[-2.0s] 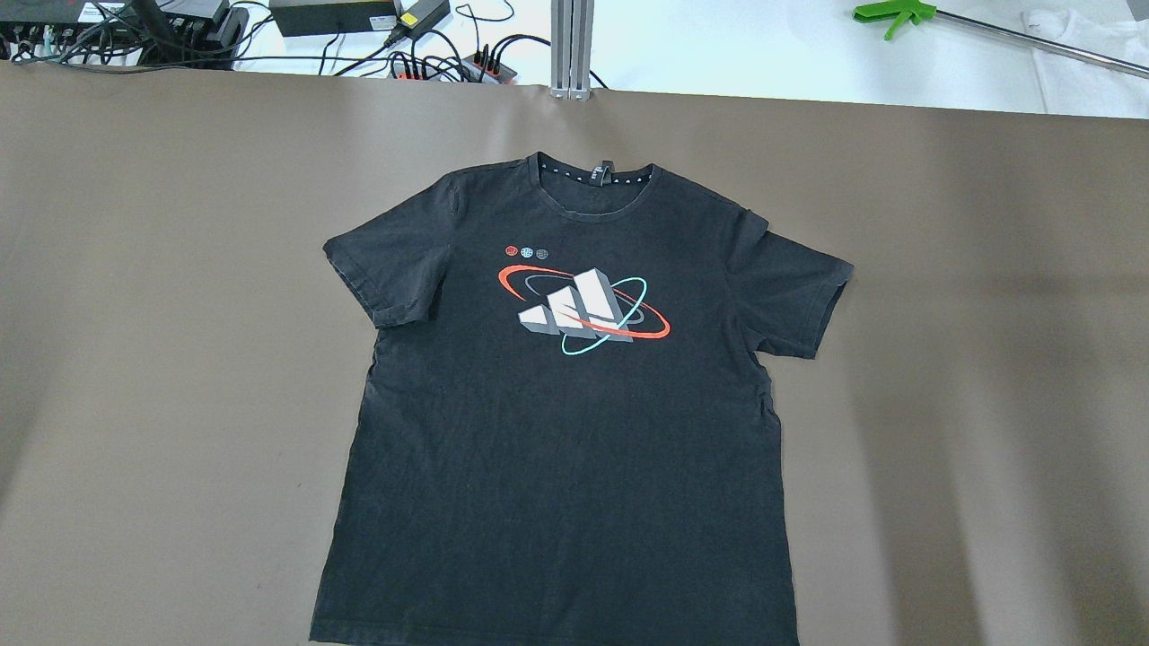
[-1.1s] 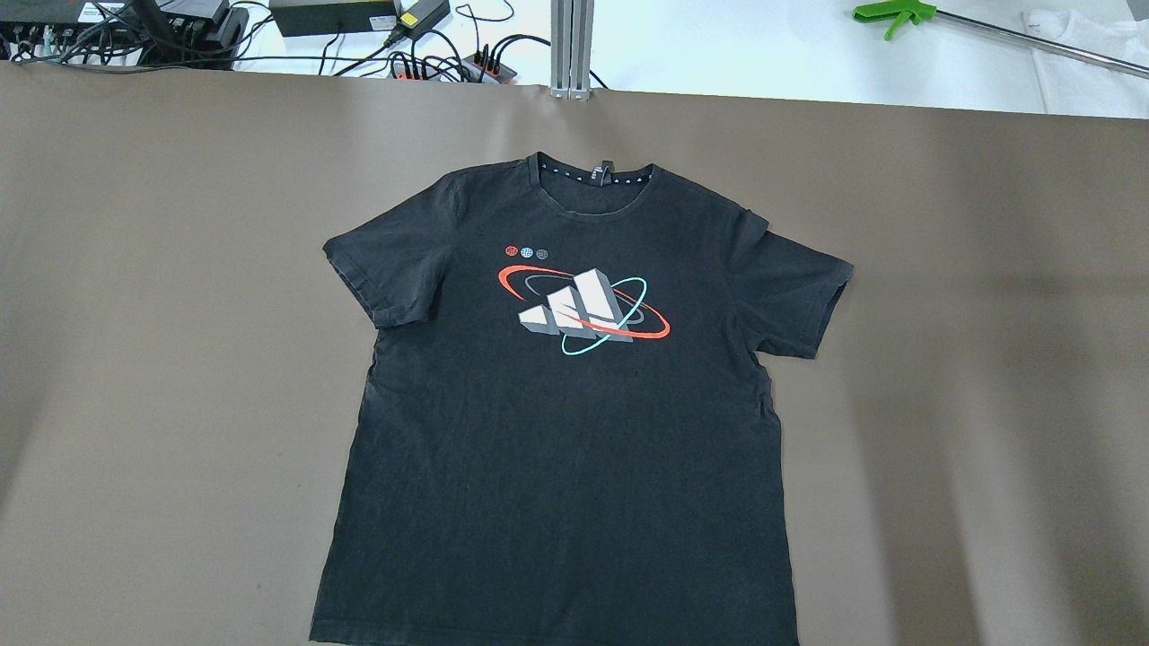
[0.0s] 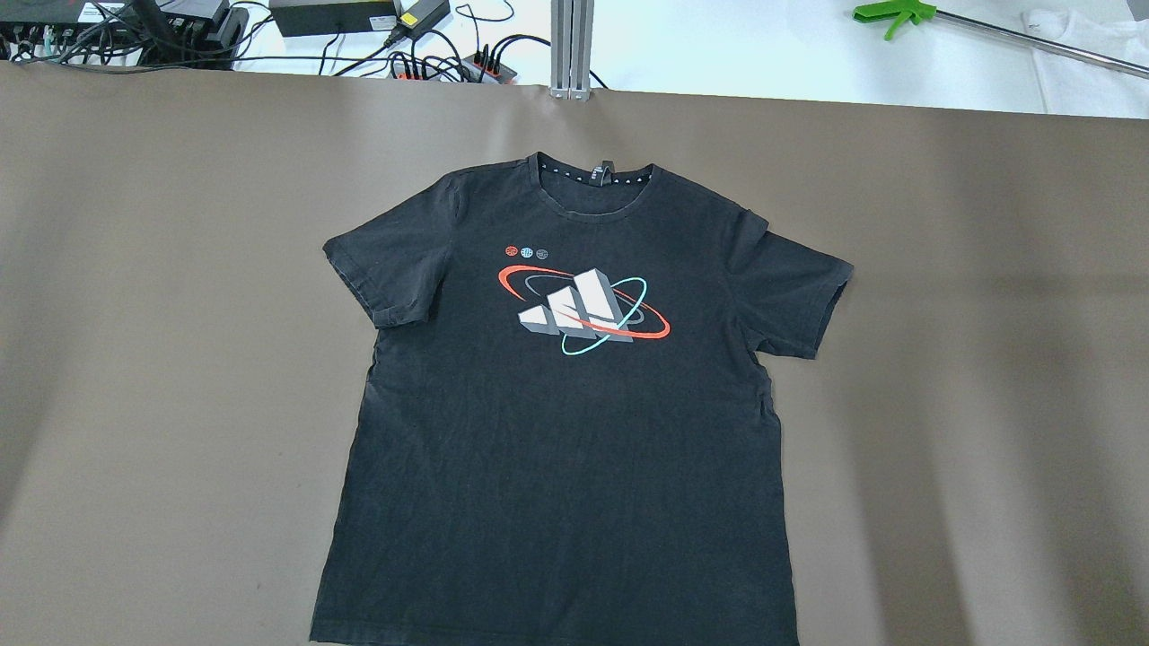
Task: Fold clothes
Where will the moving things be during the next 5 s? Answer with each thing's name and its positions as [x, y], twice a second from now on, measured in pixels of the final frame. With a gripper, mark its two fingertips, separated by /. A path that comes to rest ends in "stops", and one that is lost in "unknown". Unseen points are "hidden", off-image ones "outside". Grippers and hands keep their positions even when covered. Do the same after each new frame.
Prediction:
robot's left gripper: outside outside [17, 96]/[89, 117] [121, 106]/[187, 116] [189, 126]/[250, 130] [225, 126]/[284, 130] [239, 125]/[298, 129] [240, 125]/[299, 128] [239, 126]/[298, 129] [237, 126]/[296, 130] [231, 131]/[290, 135]
robot's right gripper: outside outside [1132, 221]/outside [968, 221]/[1032, 202] [880, 243]/[936, 234] [832, 261]/[886, 254] [824, 272]/[877, 266] [824, 275]/[860, 271] [822, 261]/[823, 261] [797, 237]/[799, 237] [741, 219]/[742, 219]

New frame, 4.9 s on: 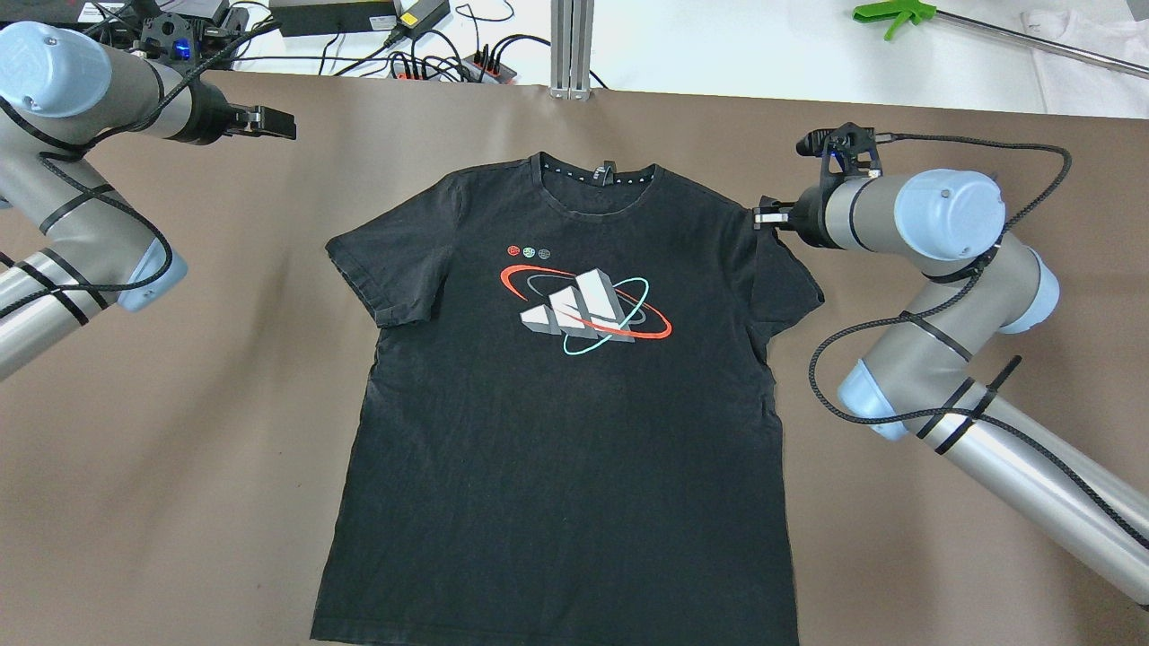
robot's left gripper: [233, 130]/[292, 133] [229, 133]/[287, 136] [224, 133]/[283, 137] [233, 141]/[293, 145] [237, 139]/[296, 143] [241, 136]/[300, 139] [285, 175]/[342, 174] [312, 240]/[368, 242] [325, 273]/[381, 279] [324, 279]/[379, 285] [354, 274]/[380, 277]
robot's right gripper: [761, 214]/[762, 214] [691, 227]/[692, 227] [663, 241]/[664, 241] [664, 247]/[665, 247] [637, 252]/[676, 253] [623, 254]/[680, 256] [629, 242]/[688, 245] [648, 241]/[708, 245] [653, 244]/[713, 248] stops

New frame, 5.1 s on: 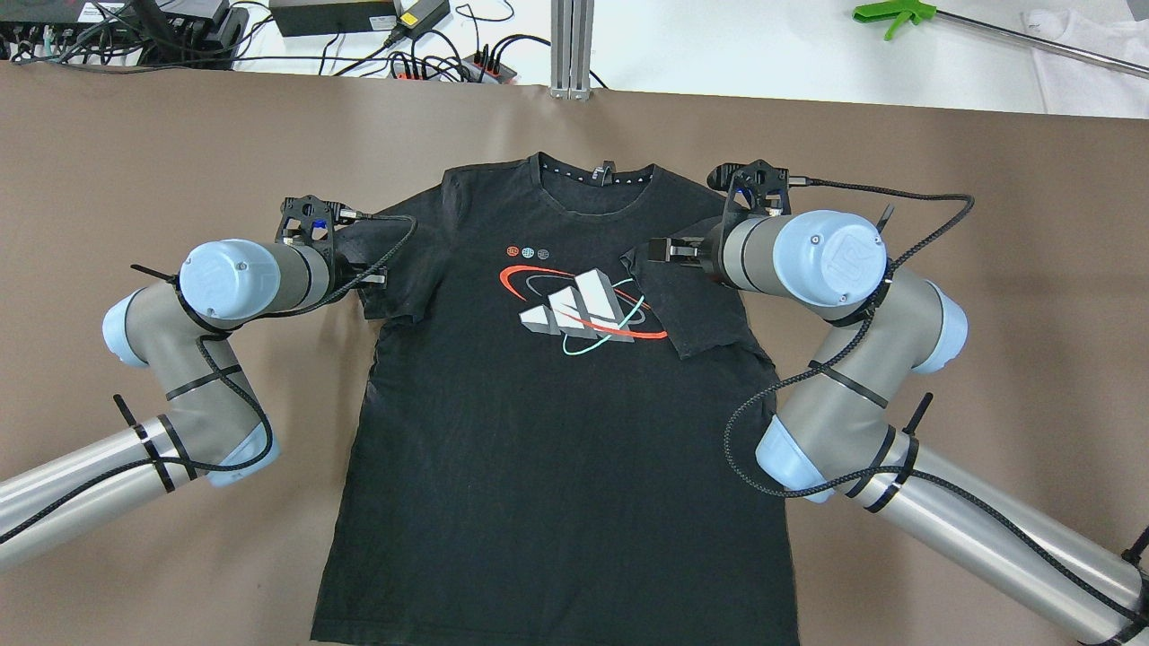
robot's left gripper: [356, 272]/[382, 275] [382, 252]/[384, 252] [421, 228]/[423, 228] [477, 248]/[479, 248] [497, 263]/[501, 262] [474, 265]/[520, 265] [448, 245]/[509, 247] [424, 233]/[485, 237] [434, 243]/[485, 246] [445, 251]/[485, 253] [457, 246]/[497, 248]

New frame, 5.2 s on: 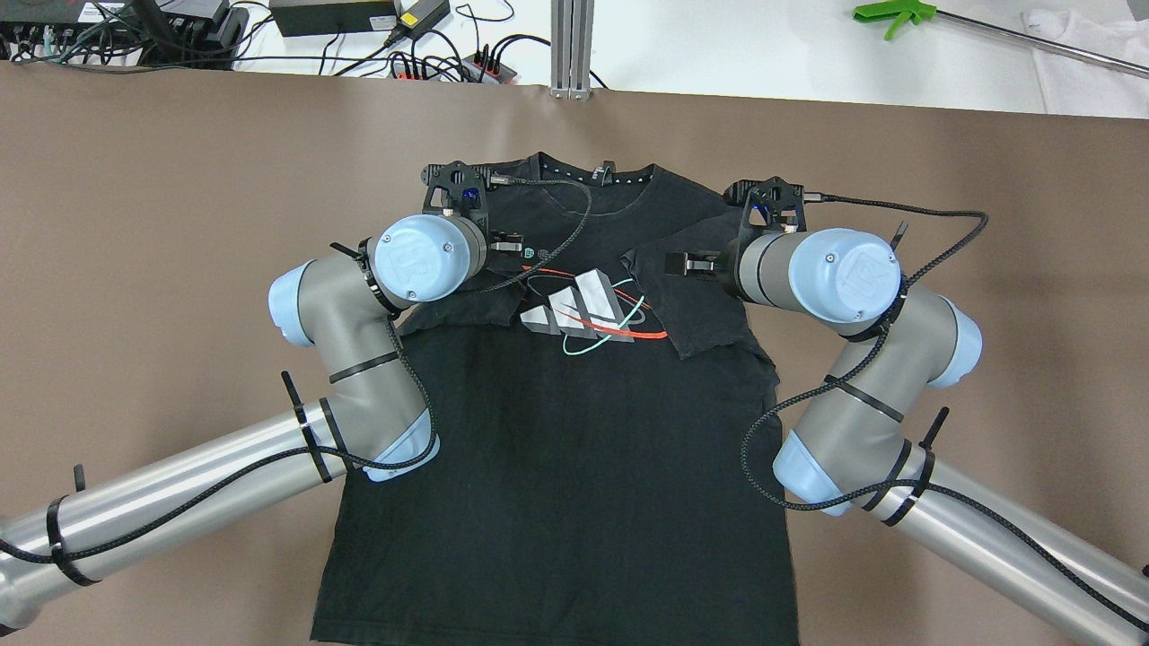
robot's left gripper: [462, 239]/[502, 241] [466, 232]/[503, 234] [484, 226]/[485, 226] [491, 217]/[492, 217] [504, 202]/[505, 202] [513, 193]/[514, 193] [503, 195]/[518, 195] [480, 184]/[535, 185] [424, 209]/[486, 210] [394, 246]/[457, 251] [409, 290]/[470, 302]

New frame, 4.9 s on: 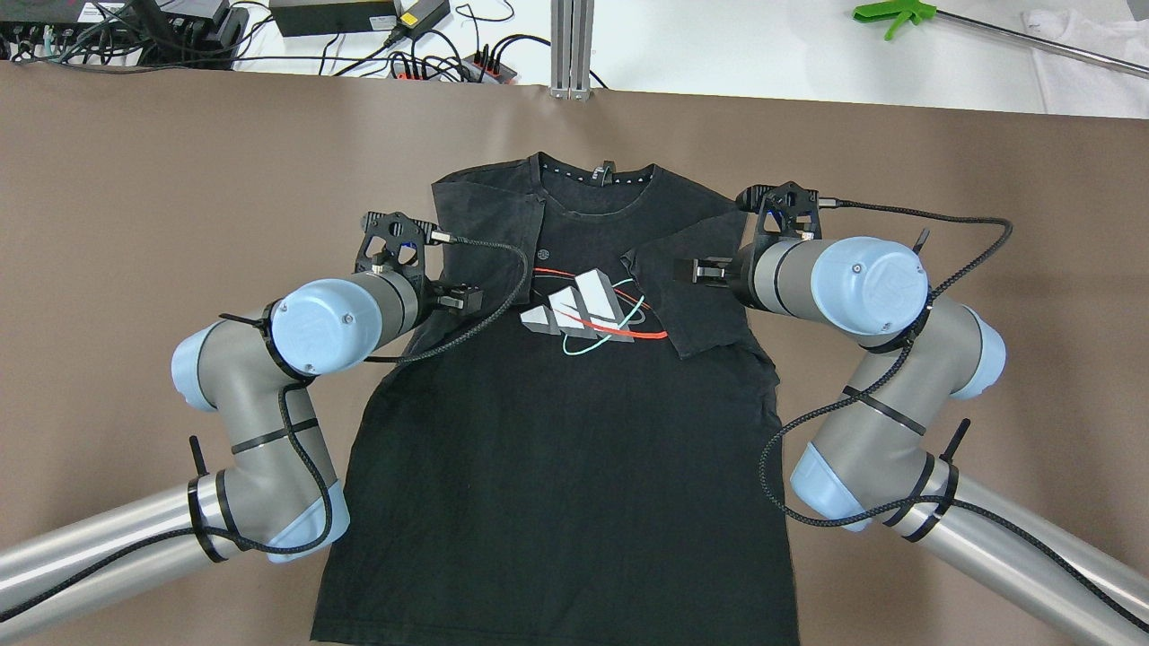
robot's left gripper: [404, 279]/[466, 290] [412, 304]/[472, 318] [409, 316]/[461, 330] [422, 330]/[456, 340] [440, 334]/[448, 337] [439, 317]/[445, 319] [419, 304]/[454, 314] [424, 306]/[448, 313] [431, 304]/[431, 304] [409, 284]/[409, 284] [401, 281]/[404, 282]

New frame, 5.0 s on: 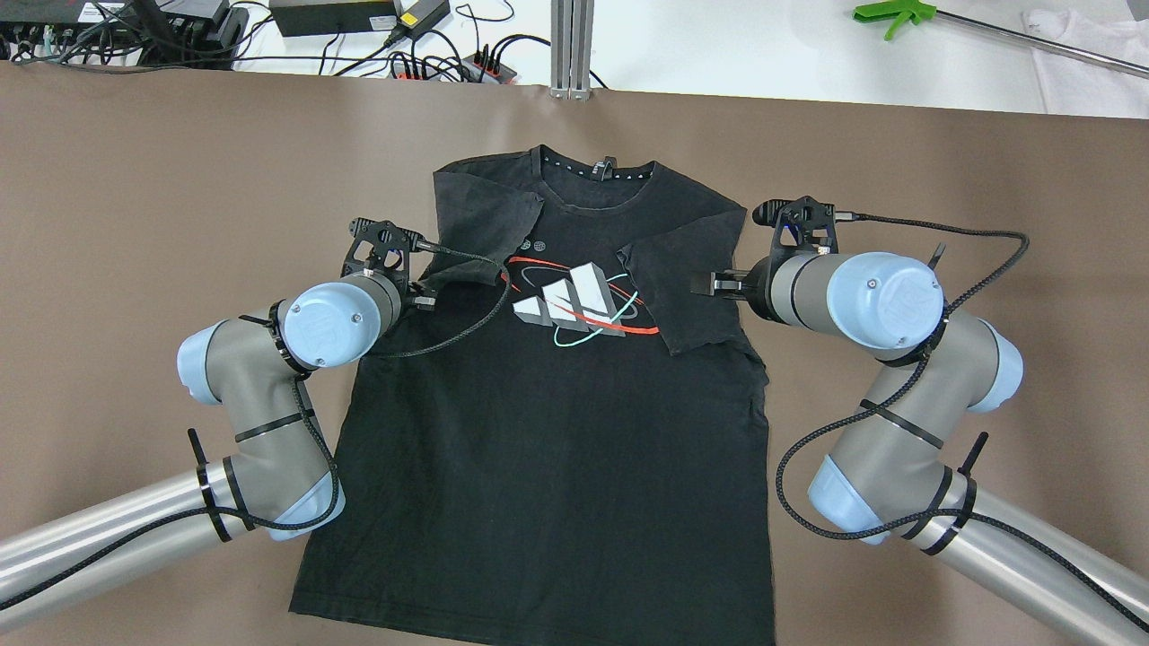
robot's left gripper: [401, 281]/[404, 282] [364, 271]/[408, 284] [337, 286]/[399, 297] [338, 327]/[401, 311] [317, 392]/[376, 370] [311, 410]/[369, 388] [309, 408]/[366, 387] [307, 408]/[365, 387] [306, 408]/[364, 388] [306, 408]/[364, 389] [300, 418]/[359, 399]
robot's right gripper: [701, 280]/[761, 283] [701, 280]/[761, 283] [698, 287]/[758, 290] [731, 346]/[790, 354] [726, 433]/[783, 459] [731, 556]/[788, 579] [727, 626]/[785, 643] [732, 644]/outside [734, 643]/outside outside [736, 644]/[737, 644]

